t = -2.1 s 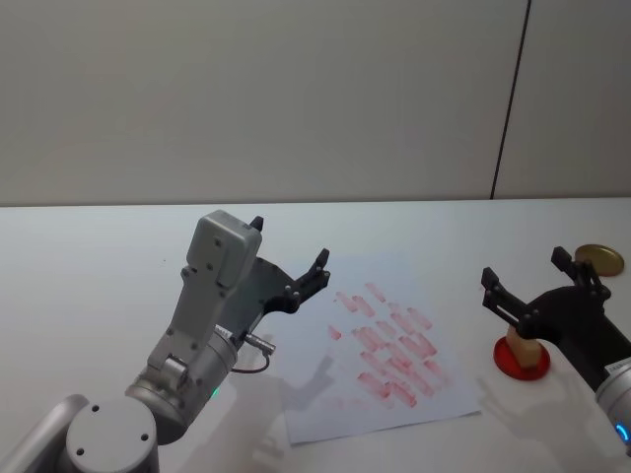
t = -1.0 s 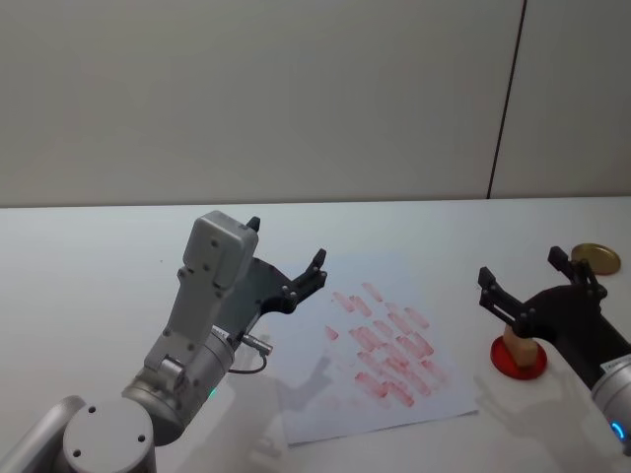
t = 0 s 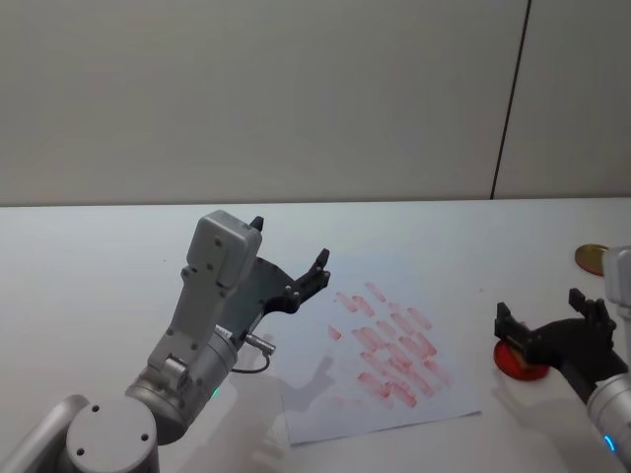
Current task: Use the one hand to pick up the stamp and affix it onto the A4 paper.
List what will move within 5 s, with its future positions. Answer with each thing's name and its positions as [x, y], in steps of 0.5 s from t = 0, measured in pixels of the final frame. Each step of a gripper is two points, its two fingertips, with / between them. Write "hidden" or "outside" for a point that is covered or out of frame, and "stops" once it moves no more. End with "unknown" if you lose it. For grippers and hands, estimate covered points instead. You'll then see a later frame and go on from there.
wooden stamp: [523, 346] [523, 346] [523, 345] [524, 345] [526, 347] [523, 345] [515, 309] [500, 266] [456, 268] [414, 279] [404, 289]
robot's right gripper: [497, 308]/[563, 292] [487, 326]/[550, 311] [489, 330]/[528, 321] [504, 334]/[518, 330] [507, 338]/[520, 335] [505, 338]/[518, 335] [500, 296]/[514, 293] [484, 250]/[498, 245] [435, 256]/[449, 251] [395, 268]/[407, 262] [378, 284]/[389, 278]

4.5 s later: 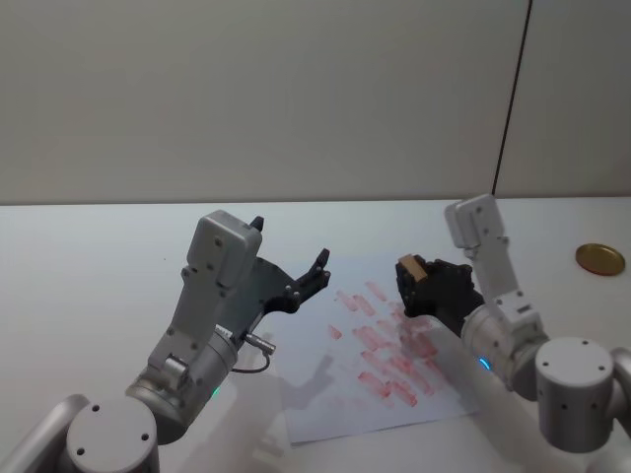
wooden stamp: [414, 279] [404, 289] [394, 299] [388, 305] [390, 305] [404, 276] [426, 230] [471, 223] [511, 267] [525, 311] [530, 330]
robot's right gripper: [395, 268]/[407, 262] [378, 284]/[389, 278] [372, 295]/[383, 289] [372, 300]/[382, 294] [373, 304]/[384, 298] [379, 286]/[390, 281] [394, 218]/[407, 212] [454, 200]/[468, 195] [491, 254]/[505, 250] [506, 299]/[520, 295] [511, 323]/[524, 319]

